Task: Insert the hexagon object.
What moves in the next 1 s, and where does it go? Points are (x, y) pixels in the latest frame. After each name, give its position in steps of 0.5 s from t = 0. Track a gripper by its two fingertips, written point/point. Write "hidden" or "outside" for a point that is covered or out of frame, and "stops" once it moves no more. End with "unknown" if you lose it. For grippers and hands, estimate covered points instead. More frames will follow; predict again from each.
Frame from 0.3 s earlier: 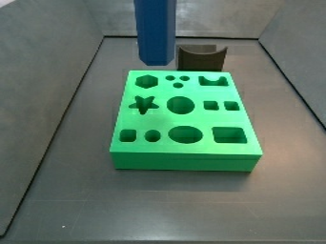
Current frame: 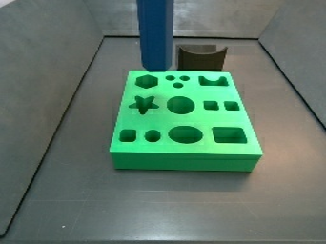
blue hexagonal peg: (155, 25) (154, 46) (143, 44)
robot gripper: outside (135, 26)/(171, 29) (125, 25)/(156, 28)

